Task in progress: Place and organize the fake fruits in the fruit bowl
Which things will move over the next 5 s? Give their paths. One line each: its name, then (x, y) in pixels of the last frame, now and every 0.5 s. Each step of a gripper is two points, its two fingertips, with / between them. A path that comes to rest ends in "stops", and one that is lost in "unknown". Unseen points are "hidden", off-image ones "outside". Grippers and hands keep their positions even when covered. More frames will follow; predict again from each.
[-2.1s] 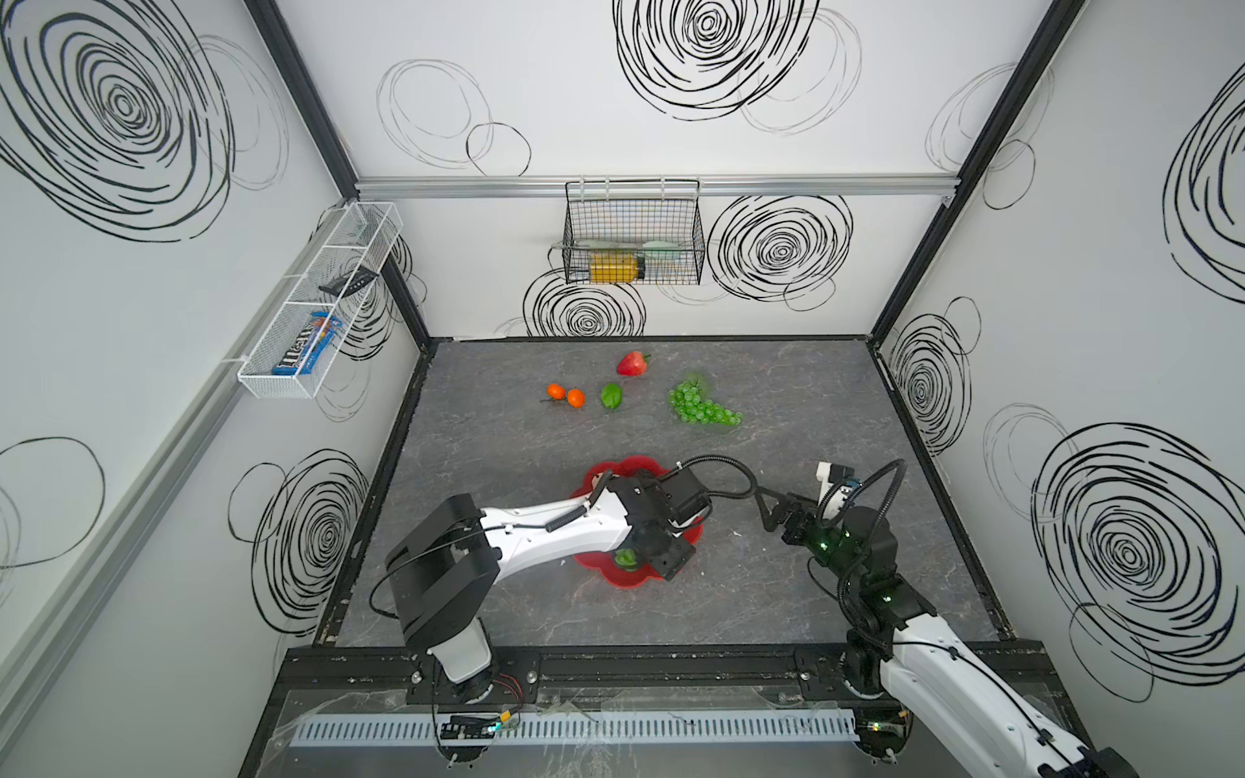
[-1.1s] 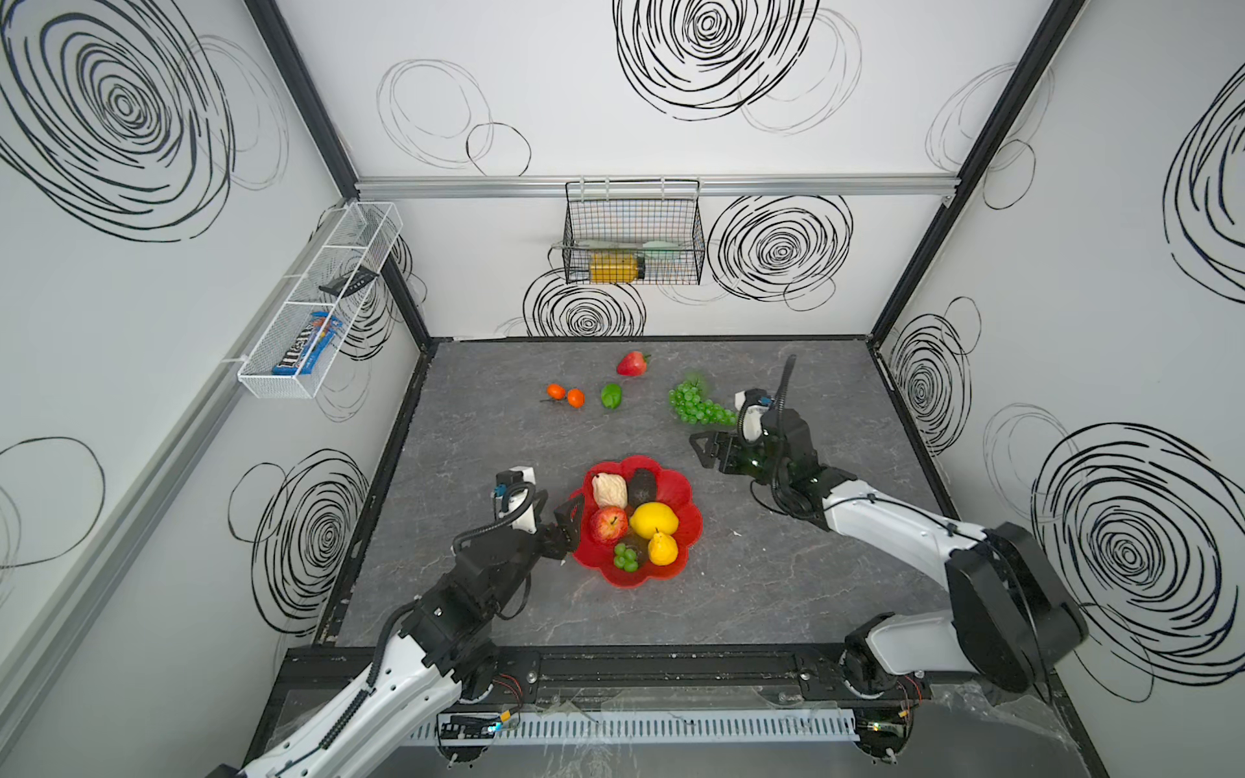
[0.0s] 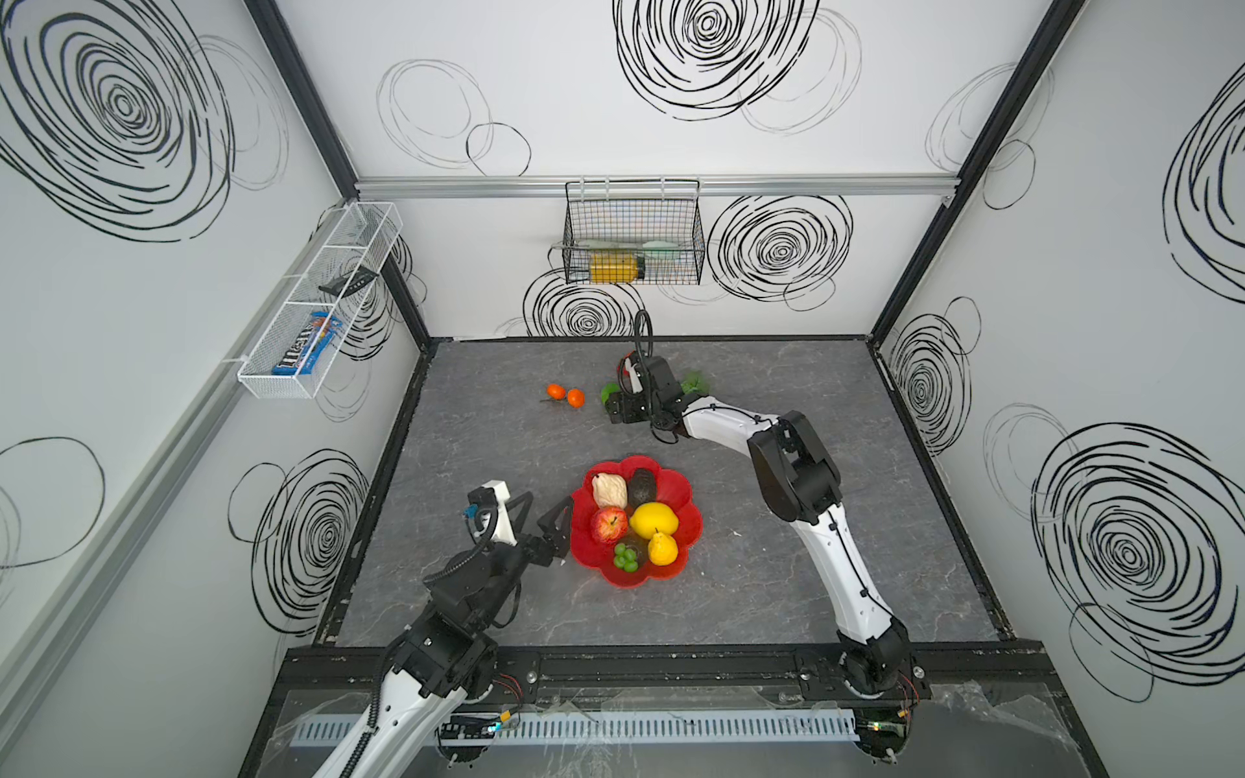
green lime: (611, 395) (611, 395) hidden hidden (667, 436) hidden hidden hidden hidden (669, 498) (669, 498)
robot's left gripper: (531, 494)/(570, 498) (530, 493)/(569, 496) (529, 493)/(567, 495) (529, 492)/(566, 494) (530, 492)/(567, 495) (530, 492)/(567, 494) (530, 492)/(567, 494) (530, 492)/(567, 494) (530, 492)/(567, 494) (539, 498)/(575, 495) (588, 429)/(625, 423)
robot's right gripper: (607, 404)/(640, 399) (599, 393)/(630, 389) (606, 395)/(626, 391) (625, 395)/(645, 390) (661, 435)/(681, 427) (661, 487)/(679, 475) (660, 500)/(679, 487) (657, 497)/(680, 482) (656, 499)/(681, 482) (685, 454)/(719, 440) (733, 489)/(770, 484)

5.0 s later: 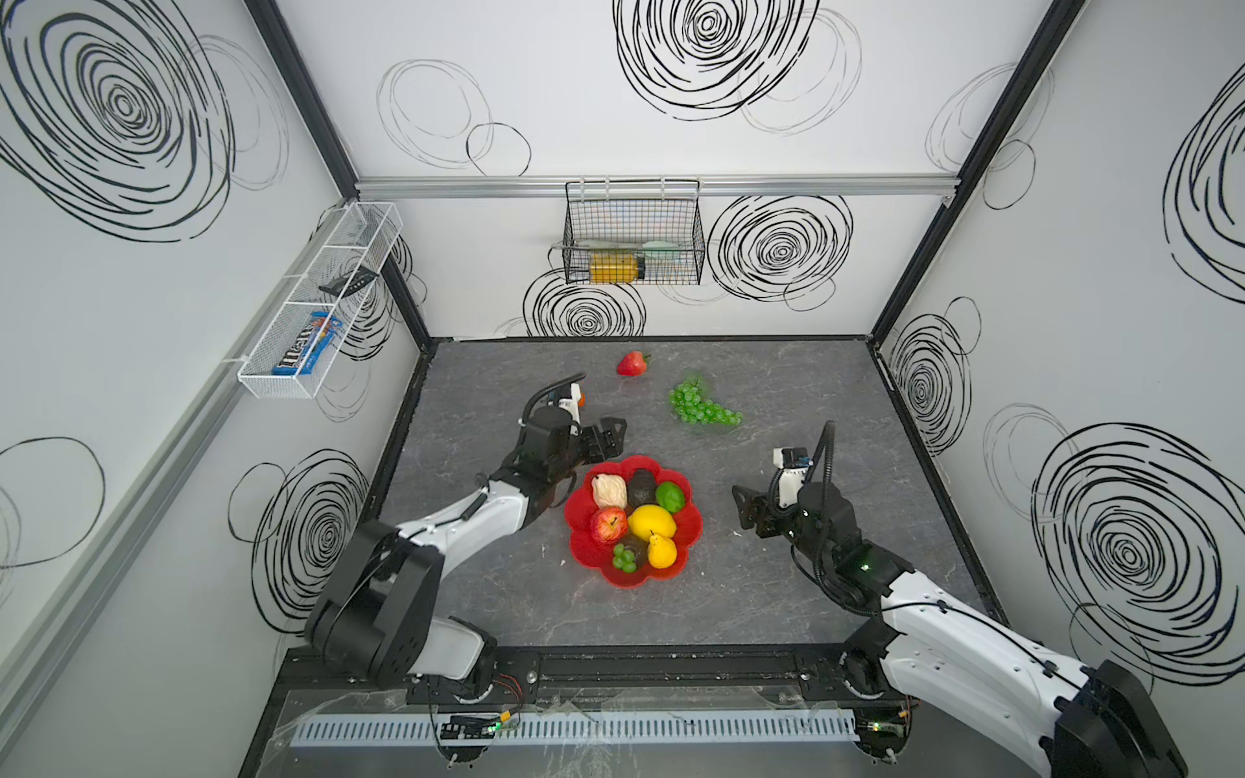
red strawberry: (632, 364) (632, 364) (632, 364) (633, 364) (633, 364) (629, 373) (626, 387) (647, 433) (658, 480) (658, 494) (659, 496)
robot's left gripper: (588, 429)/(625, 423) (608, 388)/(642, 381) (615, 368)/(650, 360) (616, 362)/(649, 351) (619, 364)/(649, 353) (619, 370)/(644, 362) (612, 387)/(637, 378) (627, 422)/(655, 422) (646, 475)/(672, 486) (645, 490)/(668, 502) (647, 490)/(670, 503)
robot's right gripper: (733, 489)/(770, 484) (737, 484)/(774, 480) (737, 484)/(775, 480) (734, 487)/(771, 483) (732, 488)/(770, 484) (733, 487)/(770, 484) (732, 487)/(770, 484) (716, 462)/(745, 456) (680, 489)/(693, 478) (673, 493)/(685, 487) (669, 497)/(677, 492)

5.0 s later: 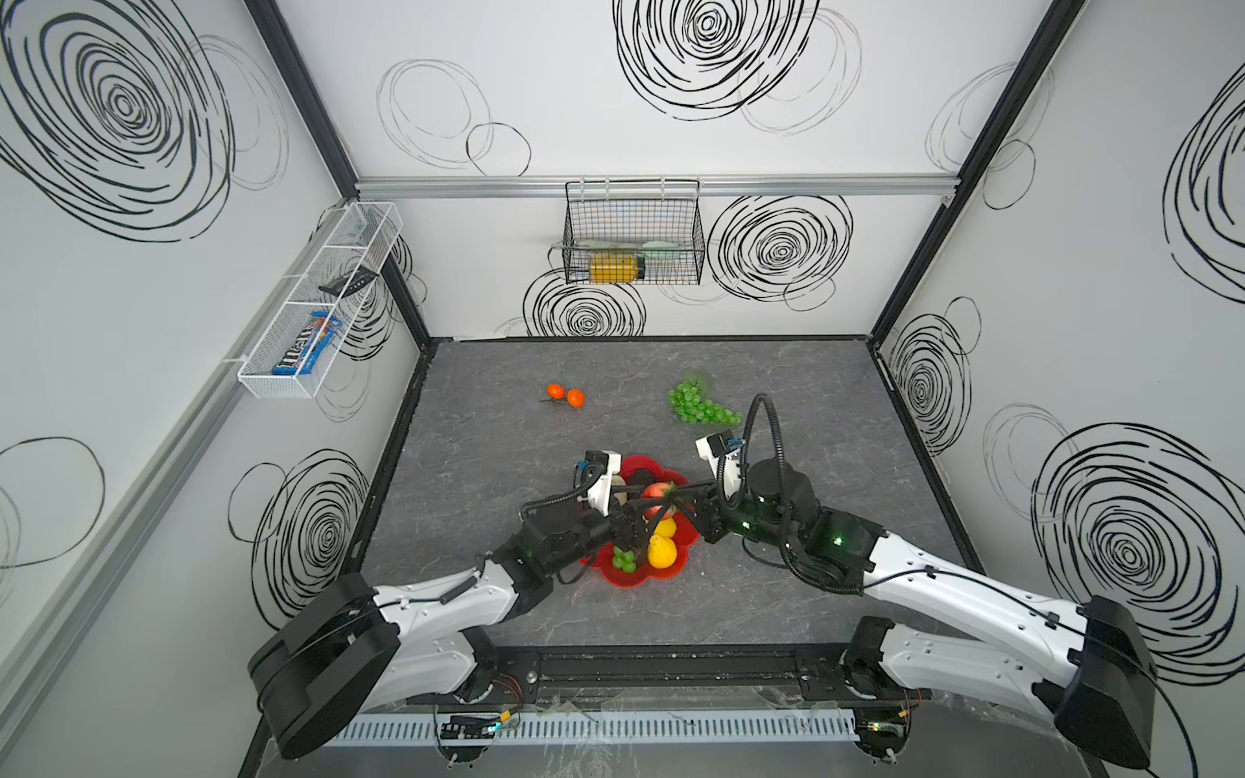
red strawberry: (659, 496) (662, 497) (665, 498) (657, 492) (639, 487) (581, 507) stops
robot's left gripper: (646, 490)/(670, 502) (649, 493)/(672, 506) (647, 492)/(672, 506) (576, 472)/(610, 481) (495, 486)/(535, 477) (470, 507)/(514, 487) (469, 508)/(512, 487) (469, 508)/(512, 487) (470, 507)/(514, 487) (490, 500)/(531, 482) (521, 449)/(564, 429)
robot's right gripper: (669, 497)/(677, 492) (669, 497)/(675, 493) (671, 496)/(672, 496) (676, 476)/(678, 475) (641, 480)/(642, 479) (583, 496)/(585, 495) (574, 493)/(575, 492) (573, 497)/(581, 494) (565, 498)/(587, 490) (626, 484)/(659, 463) (723, 488)/(759, 480)

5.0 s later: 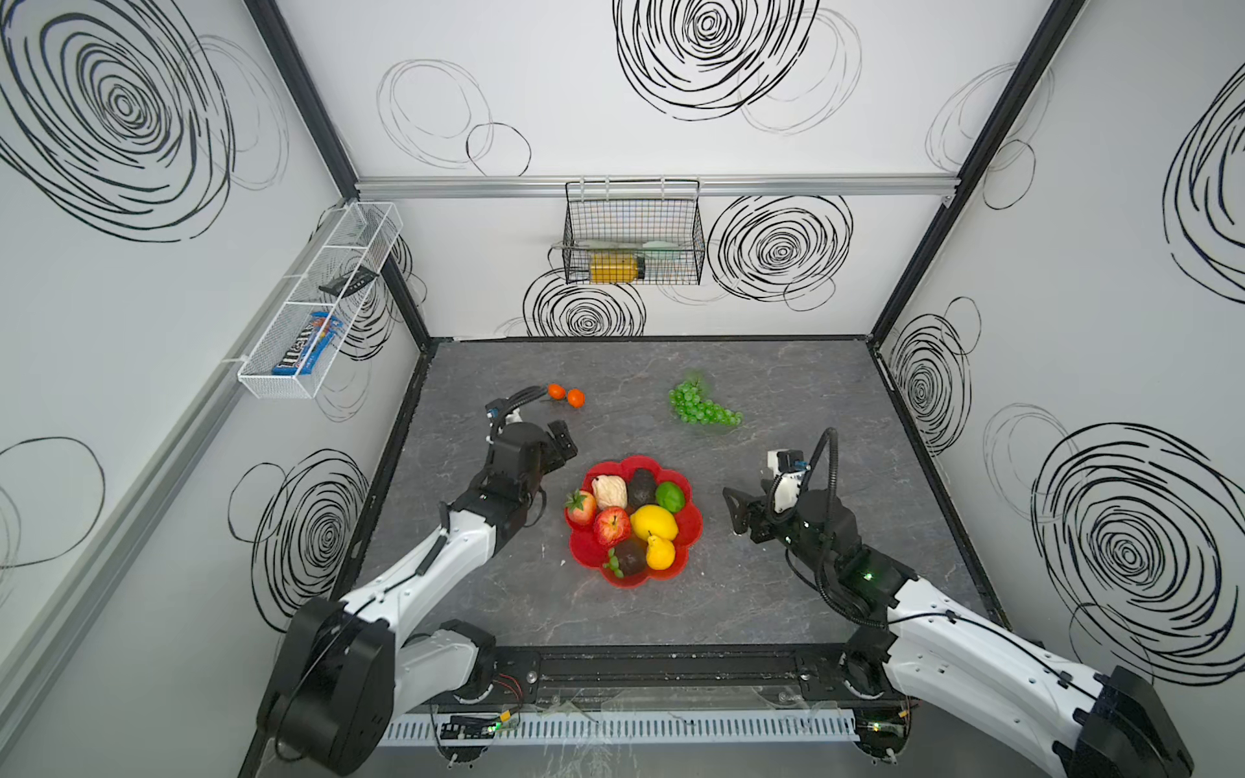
pair of small oranges: (566, 395) (567, 396) hidden hidden hidden hidden (598, 385) (619, 410) (635, 442) (648, 467) (645, 478)
robot's left gripper: (522, 444)/(563, 424) (539, 399)/(571, 382) (555, 392)/(583, 384) (566, 396)/(589, 393) (570, 399)/(588, 397) (572, 398)/(586, 396) (597, 389)/(610, 383) (646, 431)/(655, 424) (647, 460)/(655, 452) stops
robot's right gripper: (724, 492)/(760, 484) (723, 495)/(759, 486) (722, 495)/(758, 486) (721, 494)/(757, 486) (720, 496)/(755, 488) (720, 497)/(755, 489) (708, 498)/(741, 486) (668, 482)/(694, 464) (647, 493)/(666, 473) (648, 494)/(659, 482) (646, 497)/(651, 491)

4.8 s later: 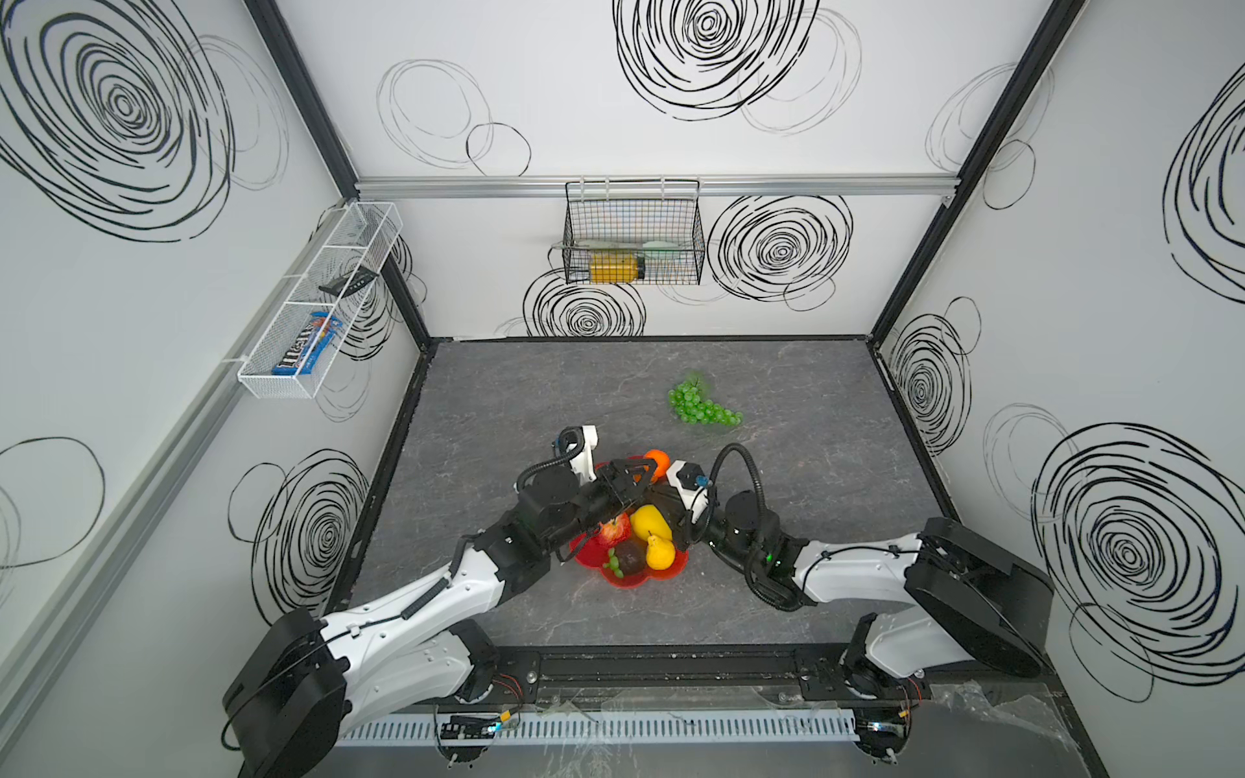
pair of small oranges: (648, 467) (642, 494) (640, 496) (642, 496) (642, 497) (644, 492) (648, 462) stops
robot's left gripper: (648, 470)/(655, 462) (642, 472)/(649, 464) (596, 464)/(609, 455) (550, 482)/(575, 475) (532, 494)/(558, 487) stops
robot's right gripper: (647, 495)/(653, 488) (648, 498)/(652, 493) (648, 500)/(661, 488) (663, 505)/(678, 494) (659, 513)/(667, 507) (660, 512)/(661, 511) (665, 479)/(665, 478) (655, 478)/(656, 478) (652, 483)/(655, 482) (650, 475)/(668, 472) (693, 426)/(719, 420)

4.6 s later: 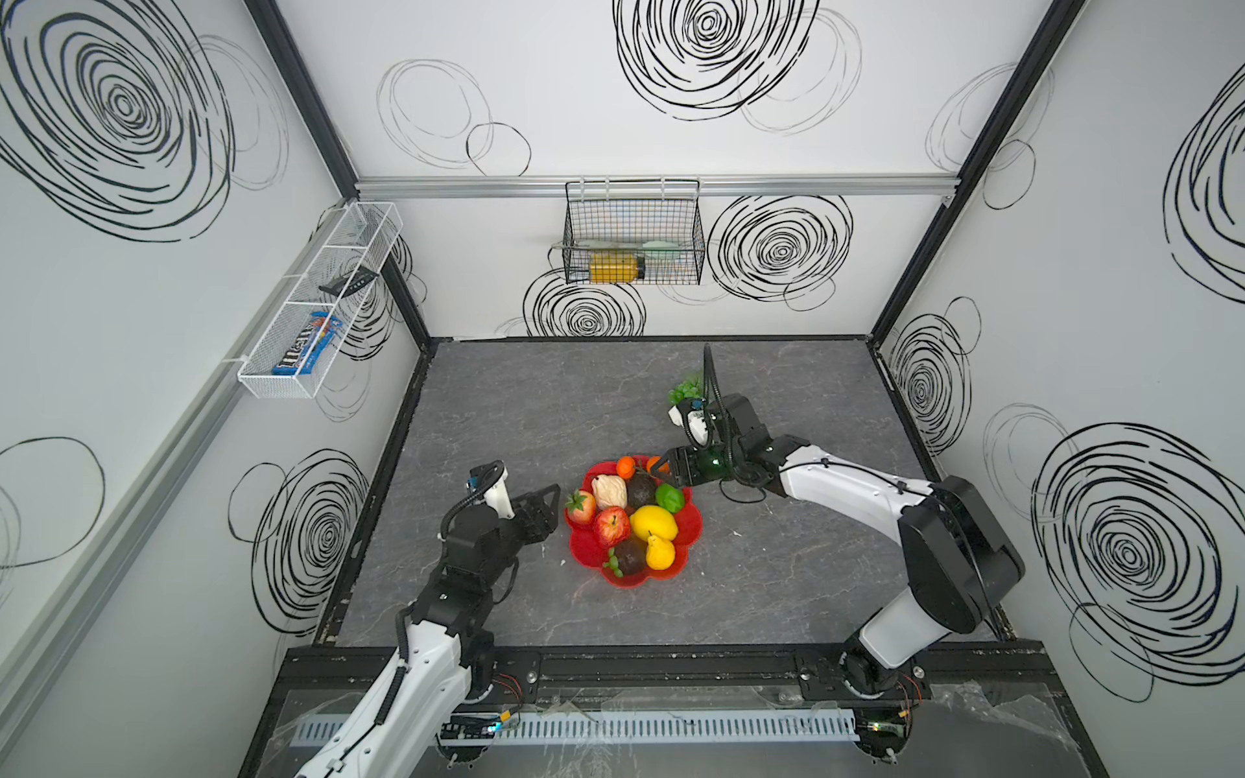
bunch of green grapes: (702, 405) (702, 405) (702, 405) (701, 405) (689, 405) (685, 405) (687, 405) (686, 408) (679, 428) stops
robot's right gripper: (652, 471)/(672, 467) (704, 417)/(733, 412) (703, 386)/(731, 384) (702, 383)/(728, 380) (678, 390)/(702, 382) (678, 405)/(700, 394) (675, 387)/(697, 377) (672, 388)/(693, 378) (676, 418)/(698, 405) (689, 433)/(712, 421) (662, 430)/(690, 407)

